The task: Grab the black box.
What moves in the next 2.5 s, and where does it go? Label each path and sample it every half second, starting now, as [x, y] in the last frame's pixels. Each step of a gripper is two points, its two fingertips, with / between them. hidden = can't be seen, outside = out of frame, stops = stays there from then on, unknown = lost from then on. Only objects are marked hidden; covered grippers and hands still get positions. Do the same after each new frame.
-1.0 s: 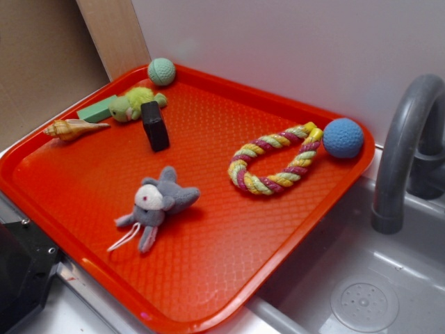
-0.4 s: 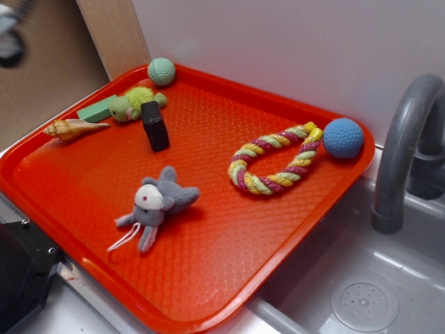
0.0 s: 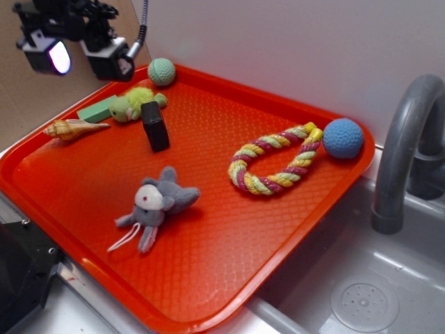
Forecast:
black box: [155, 126] [155, 126] [148, 127] [122, 88] [81, 4] [67, 3]
robot's right gripper: [65, 61]/[114, 63] [123, 99]/[170, 89] [132, 134]/[170, 134] [126, 91]/[153, 94] [89, 0]/[105, 8] outside/[89, 8]

